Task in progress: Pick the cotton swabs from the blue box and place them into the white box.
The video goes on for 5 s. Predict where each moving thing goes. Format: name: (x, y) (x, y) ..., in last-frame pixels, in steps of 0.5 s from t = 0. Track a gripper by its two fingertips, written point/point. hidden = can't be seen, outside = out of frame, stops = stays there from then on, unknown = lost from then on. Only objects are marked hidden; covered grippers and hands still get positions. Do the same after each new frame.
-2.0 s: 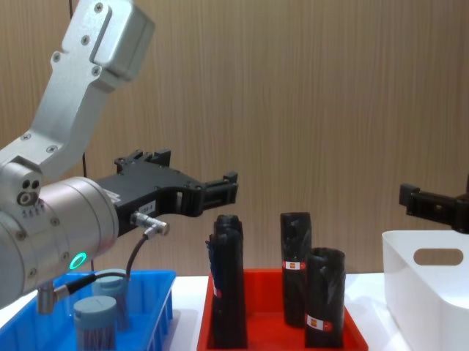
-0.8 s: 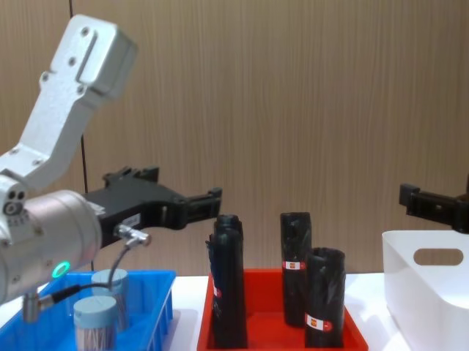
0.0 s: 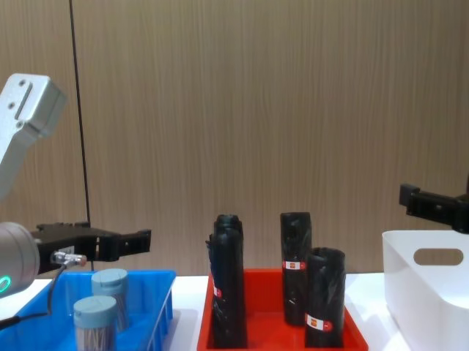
cotton swab jar with blue lid: (95, 329) (95, 329) (95, 329) (95, 329) (95, 329) (95, 329) (95, 329) (95, 329) (95, 327) (92, 320) (99, 281)
left gripper: (85, 230)/(147, 240) (84, 230)/(145, 241) (81, 236)/(142, 246) (78, 245)/(140, 255) (75, 259)/(135, 269) (76, 275)/(131, 284) (77, 292)/(127, 300) (81, 304)/(124, 312) (88, 307)/(123, 315) (84, 298)/(118, 306) (91, 258)/(125, 267)

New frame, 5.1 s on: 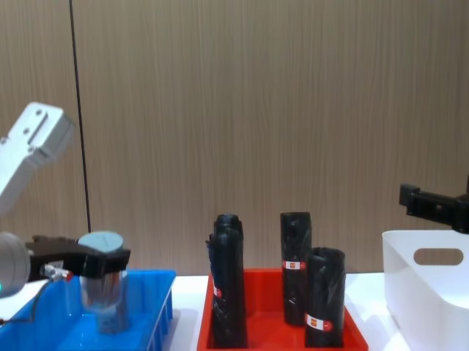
cotton swab jar with blue lid: (101, 271) (133, 243) (174, 226) (218, 217) (261, 216) (279, 218) (284, 218) stops
left gripper: (92, 248)/(128, 258) (127, 217)/(157, 229) (167, 199)/(196, 211) (210, 188)/(238, 198) (253, 184)/(276, 195) (271, 182)/(292, 197) (276, 181)/(296, 197) stops
right gripper: (403, 195)/(468, 184) (403, 195)/(468, 184) (403, 195)/(468, 184) (403, 195)/(468, 184) (403, 195)/(468, 184) (403, 195)/(468, 184) (396, 197)/(462, 184) (379, 214)/(436, 193) (365, 240)/(410, 213) (347, 263)/(381, 228) (317, 269)/(349, 229)

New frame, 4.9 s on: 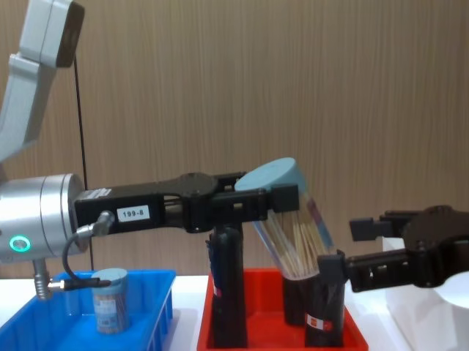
cotton swab jar with blue lid: (286, 219) (286, 219) (286, 219) (286, 219) (284, 219) (277, 222) (271, 219) (280, 222) (297, 230) (330, 231) (380, 218)
right gripper: (321, 268)/(353, 230) (303, 271)/(336, 226) (289, 266)/(319, 217) (275, 261)/(301, 209) (264, 259)/(290, 206) (262, 255)/(286, 209) (258, 251)/(282, 206) (267, 253)/(291, 211) (283, 259)/(307, 220) (315, 258)/(338, 224) (362, 242)/(387, 214)

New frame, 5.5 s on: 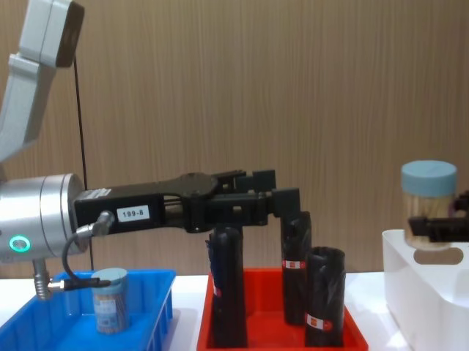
cotton swab jar with blue lid: (429, 205) (451, 241) (468, 269) hidden hidden hidden hidden hidden hidden hidden hidden
left gripper: (274, 180)/(299, 201) (274, 180)/(299, 201) (274, 180)/(299, 201) (274, 181)/(300, 202) (270, 186)/(303, 208) (258, 188)/(299, 212) (247, 191)/(296, 217) (230, 188)/(284, 214) (208, 179)/(267, 205) (184, 168)/(247, 195) (167, 159)/(234, 186)
right gripper: (410, 226)/(436, 205) (440, 246)/(454, 227) (463, 263)/(468, 246) (457, 266)/(468, 248) (442, 260)/(468, 243) (425, 239)/(468, 223) (409, 218)/(467, 204) (403, 200)/(468, 189) (403, 195)/(468, 184) (403, 195)/(468, 184) (399, 198)/(464, 187)

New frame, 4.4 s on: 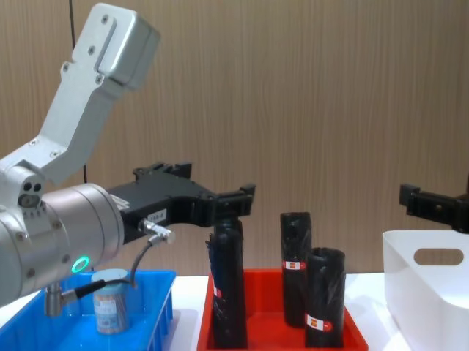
black garbage bag roll: (325, 298) (325, 298) (325, 298) (325, 298) (325, 298) (325, 298) (325, 298) (323, 297) (318, 294) (313, 291) (329, 219)
left gripper: (188, 170)/(251, 197) (167, 159)/(234, 186) stops
right gripper: (403, 195)/(468, 184) (403, 195)/(468, 184) (384, 214)/(446, 201) (365, 234)/(423, 218) (346, 251)/(399, 234) (327, 265)/(374, 246) (308, 278)/(349, 258) (296, 283)/(331, 263) (295, 273)/(324, 258) (294, 263)/(317, 253) (315, 184)/(337, 174)

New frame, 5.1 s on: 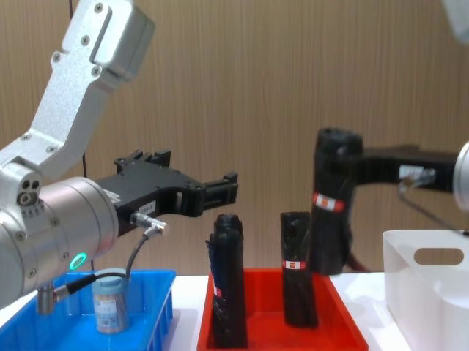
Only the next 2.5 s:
black garbage bag roll: (333, 202) (390, 157) (434, 175) (458, 211) (467, 248) (468, 267)
right gripper: (320, 166)/(341, 156) (376, 119)/(400, 114) (421, 142)/(445, 137) (445, 181)/(466, 175) (451, 209)/(468, 200) (449, 216)/(468, 205)

